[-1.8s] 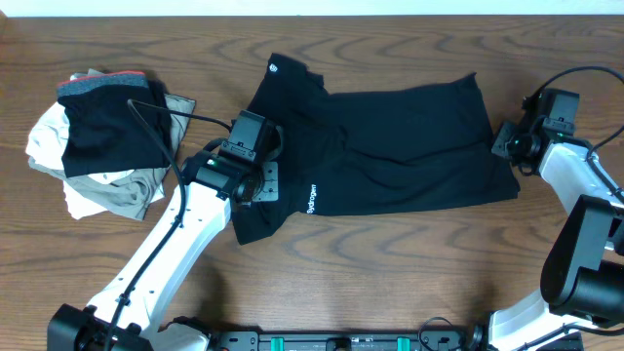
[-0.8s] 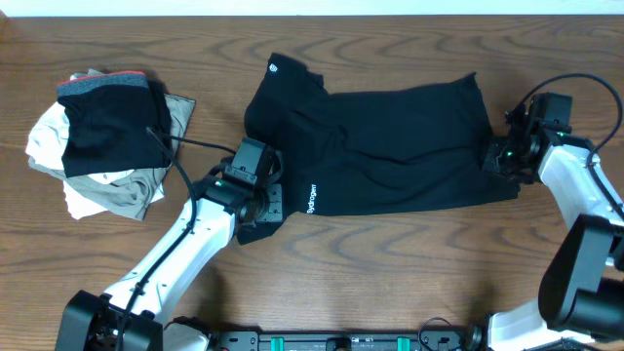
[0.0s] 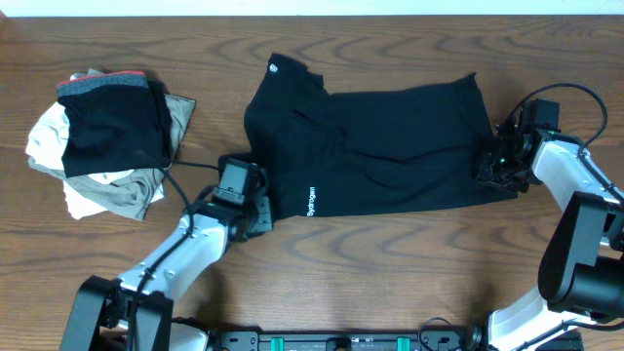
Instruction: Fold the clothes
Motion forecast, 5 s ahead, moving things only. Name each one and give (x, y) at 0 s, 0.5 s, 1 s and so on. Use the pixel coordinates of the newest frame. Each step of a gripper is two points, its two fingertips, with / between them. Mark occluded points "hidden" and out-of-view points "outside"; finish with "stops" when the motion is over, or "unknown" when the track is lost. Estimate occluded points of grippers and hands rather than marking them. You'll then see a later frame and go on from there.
black t-shirt: (365, 154) (357, 152) (351, 161) (348, 169) (344, 173) stops
robot's left gripper: (251, 207)/(271, 206) (231, 198)/(253, 194) (223, 215)/(250, 211) (221, 221)/(249, 217) (216, 194)/(247, 190) (220, 94)/(262, 93) (233, 61)/(267, 61) (244, 75)/(274, 78) (265, 73)/(287, 78) (274, 75)/(278, 76) (271, 84)/(272, 84)
robot's right gripper: (475, 174)/(488, 179) (481, 183)/(495, 188) (485, 186)/(500, 191) (494, 205)/(504, 209) (516, 175)/(532, 182) (509, 152)/(532, 160) (506, 157)/(528, 164) (505, 160)/(527, 168) stops

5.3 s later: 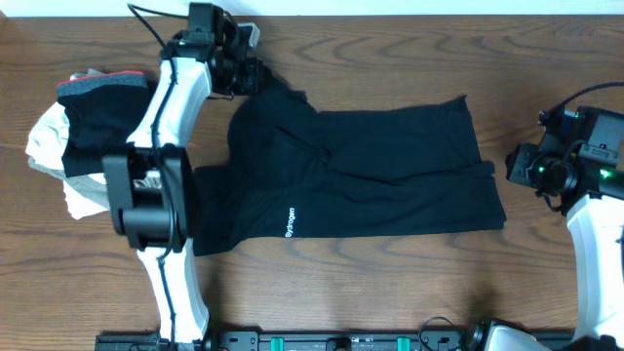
black t-shirt: (342, 174) (342, 174) (342, 174) (342, 174) (342, 174) (342, 174) (342, 174) (342, 174) (342, 179) (343, 188) (343, 192)
robot's left gripper: (264, 74)/(265, 74) (264, 86)/(264, 86) (264, 87)/(265, 87) (264, 88)/(265, 88) (264, 88)/(265, 88) (264, 88)/(265, 88) (264, 88)/(265, 88) (264, 92)/(265, 92) (259, 108)/(260, 108) (254, 137)/(255, 137) (238, 157)/(239, 157)
robot's right gripper: (507, 156)/(523, 161) (459, 121)/(481, 126) (454, 100)/(471, 107) (454, 98)/(469, 105) (450, 99)/(464, 106) (450, 98)/(464, 105) (453, 101)/(460, 105) (450, 103)/(450, 103) (487, 111)/(487, 111) (484, 143)/(484, 143) (486, 170)/(486, 170)

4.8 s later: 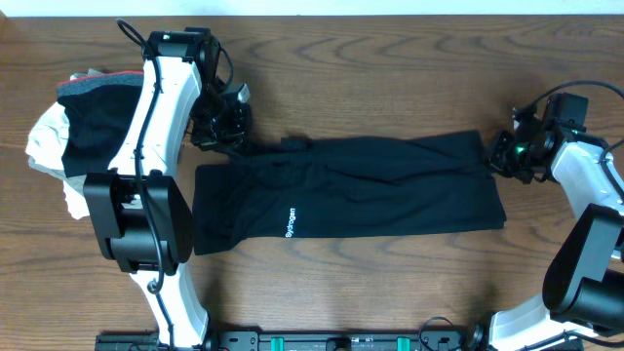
robot's left gripper: (248, 148)/(249, 148) (236, 158)/(237, 158) (234, 113)/(235, 113) (230, 145)/(231, 145) (246, 197)/(247, 197) (244, 206)/(245, 206) (244, 198)/(245, 198) stops
robot's right gripper: (481, 159)/(481, 159) (488, 173)/(488, 173) (489, 173)/(489, 173) (490, 173)/(490, 173) (490, 173)/(490, 173) (484, 163)/(496, 168) (468, 156)/(485, 164) (451, 159)/(466, 166) stops

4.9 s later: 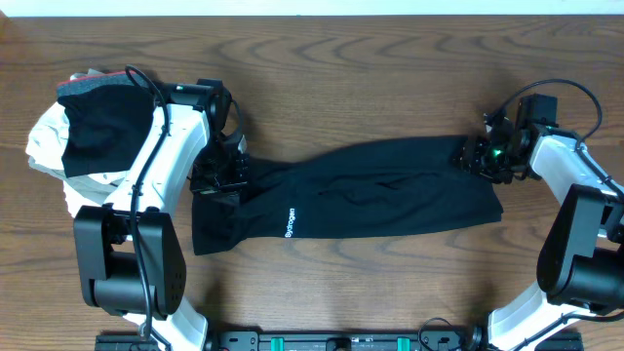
robot's left gripper: (244, 196)/(245, 196) (244, 196)/(245, 196) (244, 196)/(245, 196) (241, 199)/(242, 199) (239, 204)/(240, 204) (239, 204)/(240, 204) (234, 216)/(242, 215) (237, 213)/(246, 212) (241, 229)/(256, 227) (253, 226)/(255, 226) (254, 200)/(255, 200)
robot's right gripper: (452, 161)/(468, 168) (449, 162)/(464, 168) (454, 161)/(454, 161) (483, 149)/(483, 149) (493, 170)/(493, 170) (500, 182)/(500, 182) (502, 183)/(502, 183) (497, 182)/(508, 188) stops

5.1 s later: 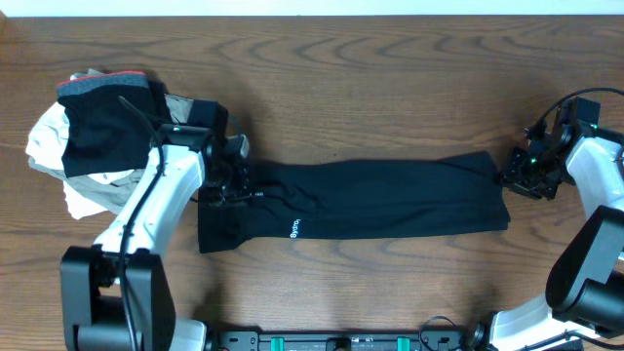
black t-shirt: (350, 200) (350, 200) (350, 200) (350, 200) (349, 200) (377, 196) (404, 193) (391, 194) (376, 195) (373, 195) (370, 195)
robot's left gripper: (253, 191)/(254, 191) (230, 178)/(247, 177) (226, 191)/(245, 190) (225, 195)/(245, 193) (225, 196)/(244, 195) (244, 198)/(252, 197) (247, 188)/(255, 187) stops
robot's right gripper: (497, 180)/(510, 187) (497, 181)/(510, 187) (508, 170)/(532, 184) (489, 178)/(513, 194) (468, 183)/(479, 190) (488, 183)/(488, 183) (551, 178)/(551, 178) (478, 168)/(478, 168) (421, 167)/(427, 167) (401, 168)/(420, 168) (426, 182)/(439, 182)

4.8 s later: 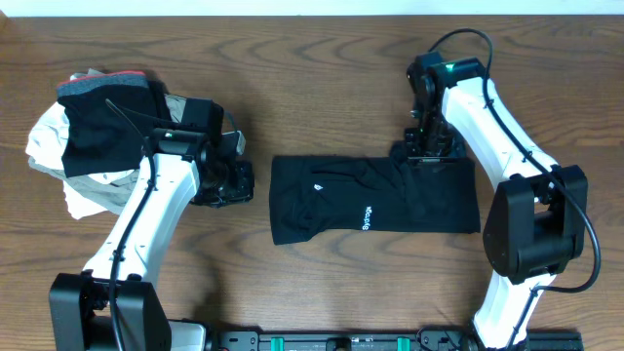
black t-shirt: (373, 195) (366, 195) (358, 194) (354, 194) (354, 193) (355, 193) (357, 193) (361, 193) (367, 192) (371, 191) (376, 191)
robot's left gripper: (247, 188)/(255, 187) (247, 188)/(255, 187) (247, 188)/(255, 187) (247, 188)/(255, 187) (236, 185)/(268, 181) (256, 187)/(285, 183) (270, 197)/(295, 192) (281, 192)/(298, 189) (290, 190)/(312, 188) (294, 188)/(316, 185) (305, 189)/(326, 187)
robot's right gripper: (420, 172)/(435, 172) (425, 198)/(437, 198) (401, 198)/(412, 197) (376, 195)/(385, 193) (387, 173)/(398, 170) (394, 167)/(407, 163) (394, 167)/(407, 163) (394, 167)/(407, 163) (395, 168)/(407, 165) (386, 170)/(399, 168) (379, 183)/(390, 181)

